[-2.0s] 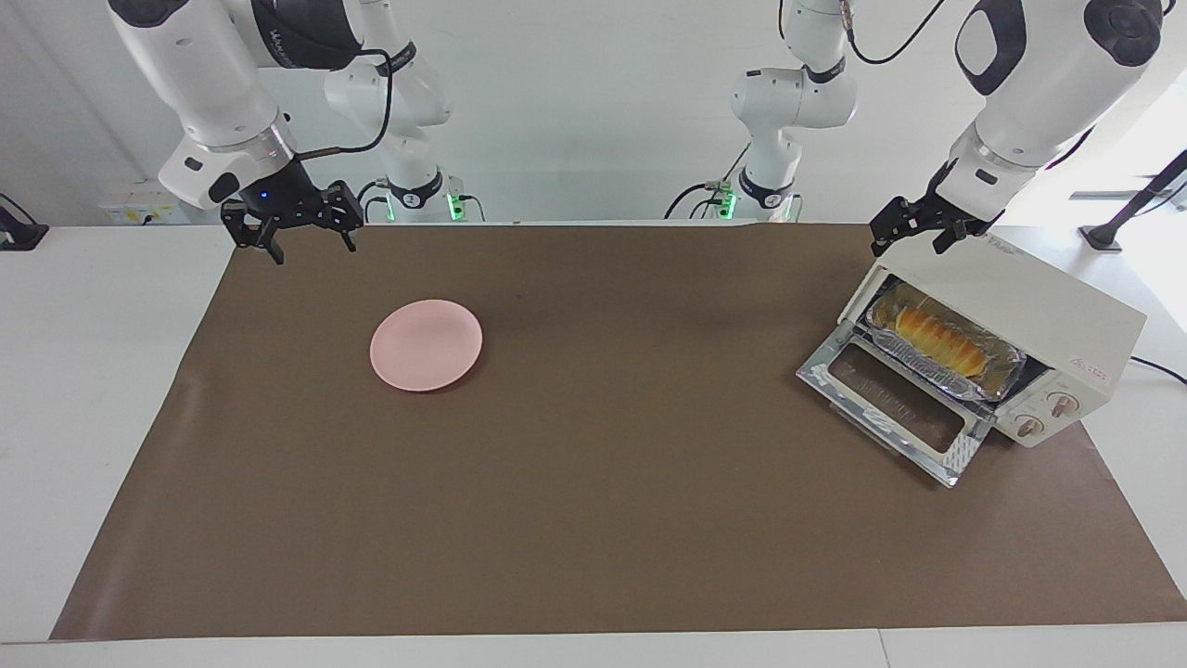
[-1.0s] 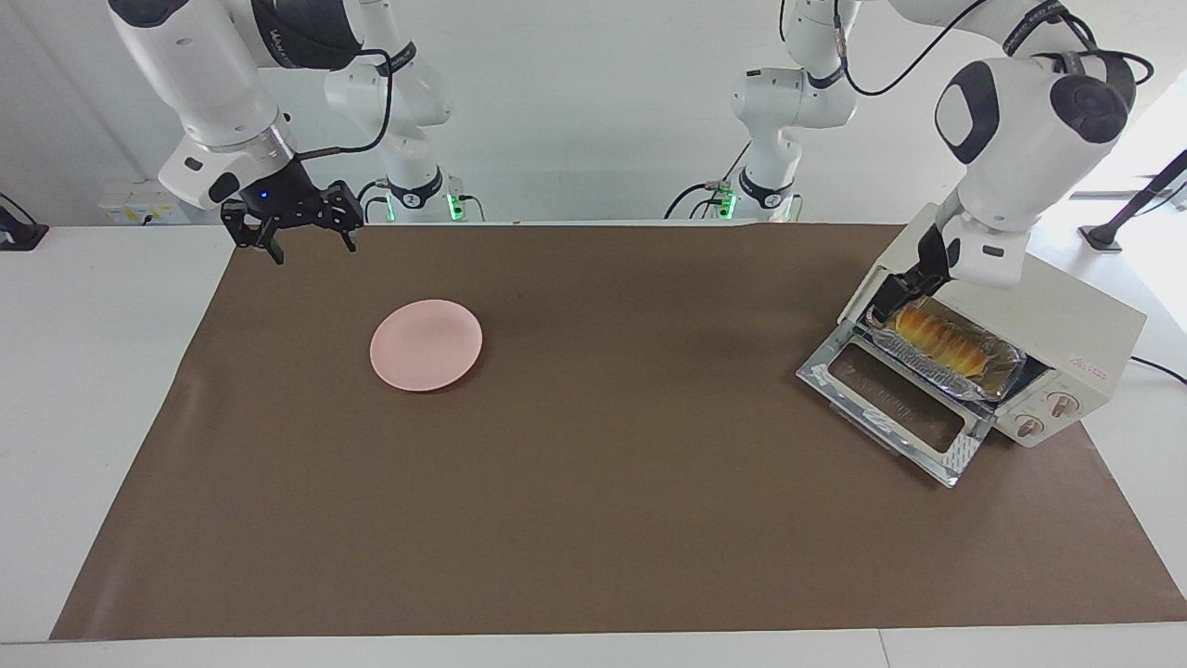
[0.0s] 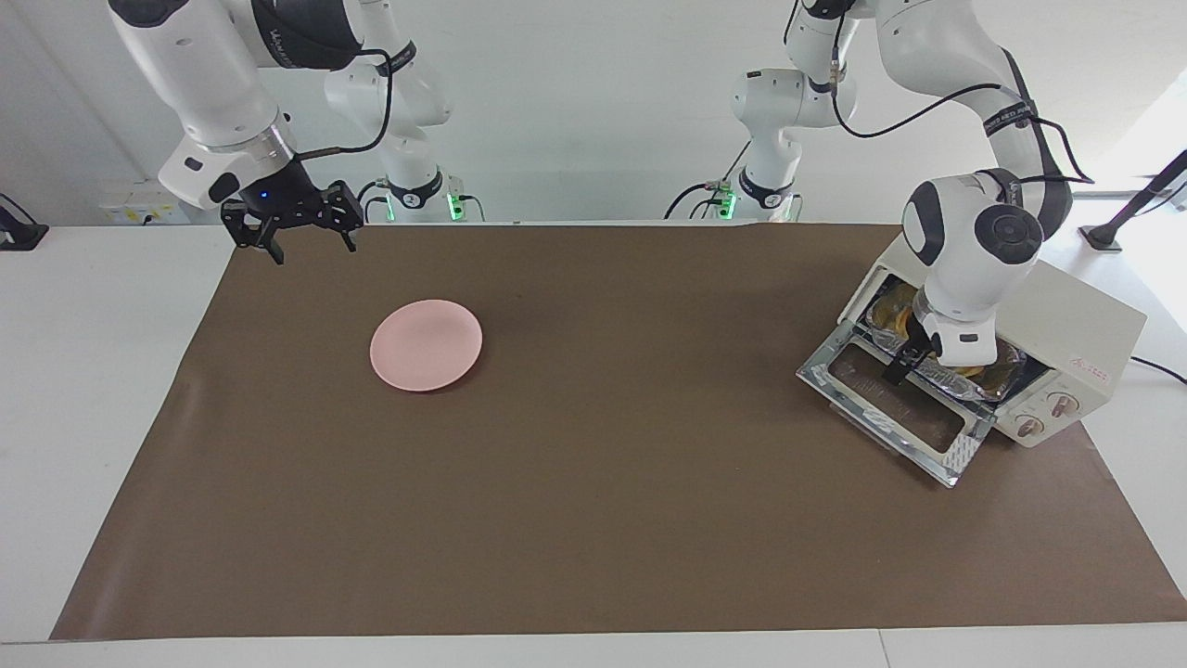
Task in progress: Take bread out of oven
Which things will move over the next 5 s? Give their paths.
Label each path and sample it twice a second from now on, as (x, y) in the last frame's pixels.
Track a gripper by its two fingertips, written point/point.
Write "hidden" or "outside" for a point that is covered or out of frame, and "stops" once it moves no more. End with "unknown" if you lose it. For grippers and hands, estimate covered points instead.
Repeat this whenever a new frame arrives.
foil tray: (942, 341) (938, 345) (866, 381) (722, 383) (669, 381) stops
golden ridged bread: (940, 341) (935, 345) (863, 382) (720, 386) (671, 384) stops
robot's left gripper: (894, 382)/(924, 348) (908, 373)/(912, 368) (832, 402)/(833, 401) (654, 381)/(655, 381) (624, 384)/(638, 382) (659, 384)/(710, 373) (837, 313)/(886, 297) (838, 275)/(889, 260) (852, 260)/(905, 248) (870, 255)/(924, 245) (869, 254)/(923, 245)
robot's right gripper: (282, 258)/(349, 247) (282, 258)/(349, 247) (282, 258)/(349, 247) (282, 258)/(349, 247) (277, 257)/(344, 246) (279, 255)/(345, 245) (334, 269)/(399, 257) (489, 327)/(547, 317) (582, 381)/(635, 374) (597, 399)/(648, 390) (601, 407)/(645, 399)

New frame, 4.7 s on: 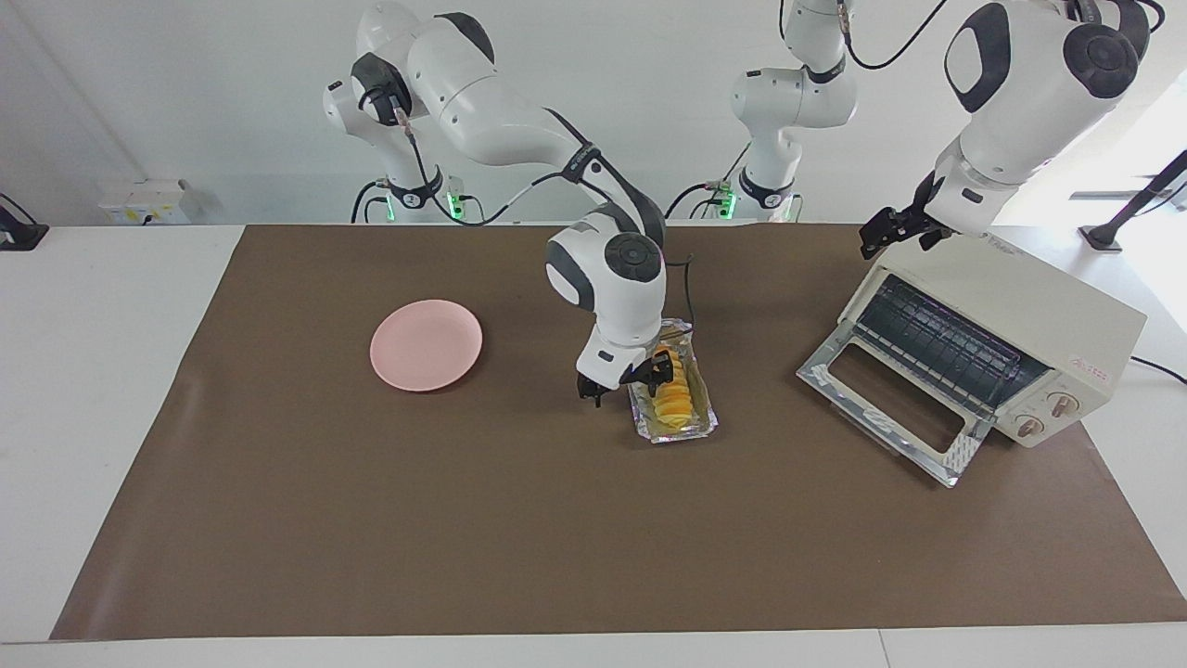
foil tray: (664, 380) (664, 380) (658, 385) (554, 423) (448, 462) (424, 471) stops
golden ridged bread: (666, 384) (667, 385) (660, 389) (561, 427) (460, 467) (437, 473) (434, 471) (433, 472) (432, 473) (428, 462) (420, 419)
robot's right gripper: (598, 405)/(648, 396) (610, 408)/(636, 403) (621, 405)/(622, 404) (526, 430)/(526, 430) (394, 489)/(395, 489) (383, 491)/(388, 490) (376, 476)/(424, 458) (385, 486)/(441, 465) (402, 485)/(456, 465) (417, 479)/(438, 471) (410, 420)/(418, 417)

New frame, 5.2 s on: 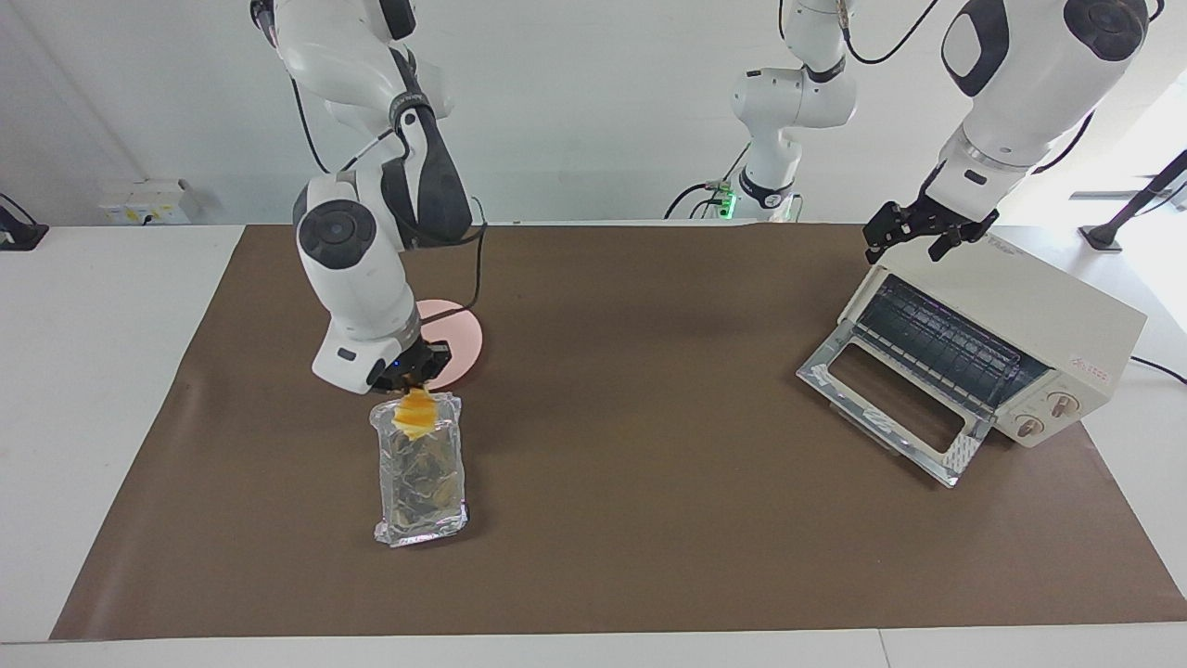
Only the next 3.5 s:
golden ridged bread: (417, 395) (419, 329) (427, 318) (437, 331) stops
robot's right gripper: (412, 378)/(420, 376) (417, 314)/(424, 313) (428, 328)/(434, 326) (425, 341)/(444, 336) (378, 321)/(432, 310) (308, 273)/(370, 262) (263, 245)/(328, 235) (258, 244)/(325, 235)

